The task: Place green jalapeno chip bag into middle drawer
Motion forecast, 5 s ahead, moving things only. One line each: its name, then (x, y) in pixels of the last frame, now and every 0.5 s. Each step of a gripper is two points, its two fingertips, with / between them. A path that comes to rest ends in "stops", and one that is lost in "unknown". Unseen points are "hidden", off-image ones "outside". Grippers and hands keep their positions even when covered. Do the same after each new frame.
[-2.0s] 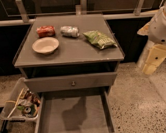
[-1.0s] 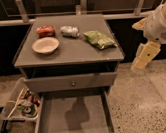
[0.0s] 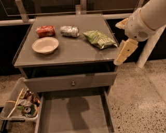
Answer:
green jalapeno chip bag: (100, 40) (100, 40) (100, 40) (100, 40) (100, 40) (100, 40) (100, 40) (99, 40) (98, 40) (98, 40) (96, 41)
robot gripper: (116, 25)/(116, 64) (111, 25)/(108, 59) (109, 24)/(104, 54) (108, 26)/(101, 53) (105, 27)/(98, 53) (102, 28)/(94, 53) (100, 31)/(92, 55) (97, 34)/(92, 51) (96, 38)/(93, 46) (95, 38)/(93, 45) (95, 39)/(93, 44)

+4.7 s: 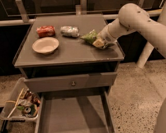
green jalapeno chip bag: (98, 40) (96, 41) (95, 41) (99, 41) (101, 47) (103, 55) (104, 63) (98, 79) (95, 87) (93, 92) (92, 96)
robot gripper: (95, 38)/(93, 44) (95, 39)/(93, 44) (95, 37)/(94, 43) (100, 37)/(98, 44) (103, 42)/(101, 50) (105, 50)/(103, 59) (107, 59)/(105, 68) (100, 75)/(98, 84) (98, 84)/(95, 93) (96, 89)/(94, 97) (94, 94)/(92, 102)

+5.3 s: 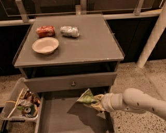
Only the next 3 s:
green jalapeno chip bag: (91, 100) (90, 100) (87, 101) (84, 105) (80, 109) (80, 110) (79, 110)
robot gripper: (93, 97)/(91, 105) (92, 98)/(90, 105) (89, 98)/(87, 105) (85, 102)/(84, 109) (82, 107)/(81, 113) stops

